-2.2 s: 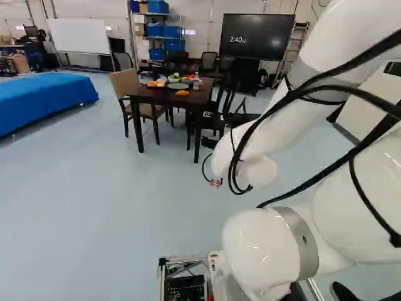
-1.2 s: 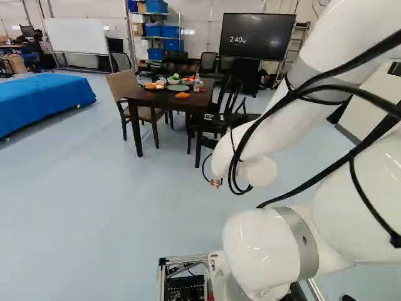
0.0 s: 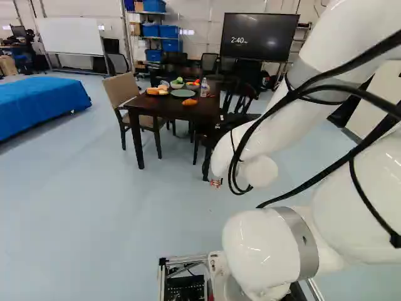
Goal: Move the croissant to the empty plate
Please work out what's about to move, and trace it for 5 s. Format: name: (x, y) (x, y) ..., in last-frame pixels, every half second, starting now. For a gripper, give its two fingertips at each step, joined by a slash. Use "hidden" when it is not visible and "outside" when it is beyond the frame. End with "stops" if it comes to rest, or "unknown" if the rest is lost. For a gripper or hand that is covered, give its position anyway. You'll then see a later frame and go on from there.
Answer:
golden croissant: (190, 102) (195, 106) (198, 109) (197, 112) (189, 116) (191, 120) (193, 123) (194, 126) (195, 128) (198, 131) (201, 134)

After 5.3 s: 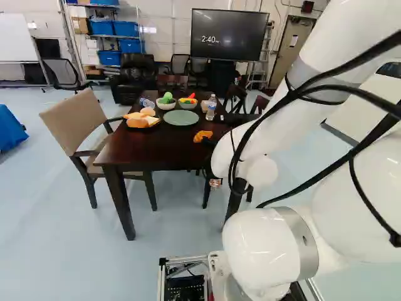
golden croissant: (203, 136) (207, 140) (211, 144) (216, 147) stops

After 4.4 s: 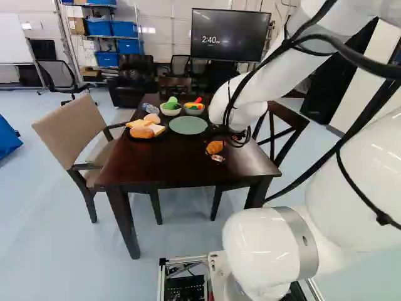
robot's right gripper: (207, 141)/(233, 141) (209, 140)/(235, 140) (210, 137)/(237, 138) (209, 138)/(235, 140) (208, 138)/(234, 140) (208, 136)/(234, 142) (209, 134)/(233, 145) (210, 132)/(232, 148) (213, 131)/(229, 150) (213, 133)/(229, 152) (212, 137)/(228, 155)

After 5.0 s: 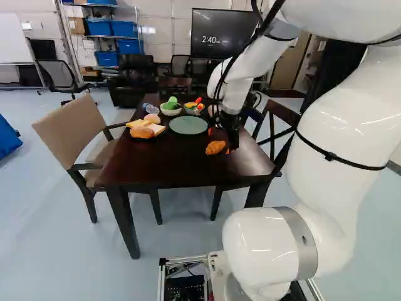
golden croissant: (216, 147) (216, 147) (216, 147) (216, 147) (216, 147) (216, 147) (216, 144) (216, 139) (216, 134) (209, 126) (200, 122)
robot's right gripper: (212, 137)/(228, 155) (212, 138)/(228, 156) (213, 141)/(225, 155) (214, 143)/(224, 154) (214, 144)/(223, 154) (215, 144)/(223, 154) (215, 144)/(223, 153) (216, 138)/(223, 148) (215, 130)/(222, 139) (208, 121)/(216, 130) (200, 118)/(207, 126)

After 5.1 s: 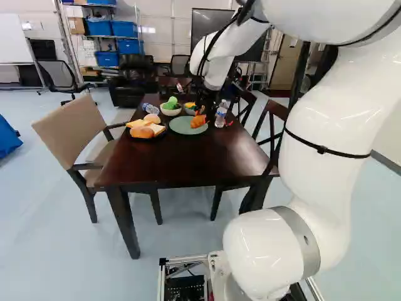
golden croissant: (199, 121) (192, 117) (187, 117) (186, 122) (189, 127) stops
robot's right gripper: (198, 117)/(205, 126) (191, 114)/(198, 122) (187, 114)/(193, 122) (186, 119)/(193, 126) (184, 116)/(195, 128) (183, 111)/(197, 125) (184, 107)/(199, 123) (187, 111)/(203, 127) (193, 115)/(209, 132) (199, 119)/(216, 138) (203, 121)/(221, 141)

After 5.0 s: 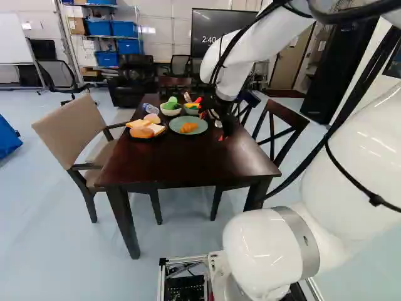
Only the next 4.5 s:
robot's right gripper: (203, 121)/(221, 141) (203, 122)/(221, 142) (203, 123)/(222, 142) (203, 125)/(224, 143) (204, 128)/(226, 142) (205, 132)/(229, 141) (206, 135)/(231, 139) (206, 137)/(233, 138) stops

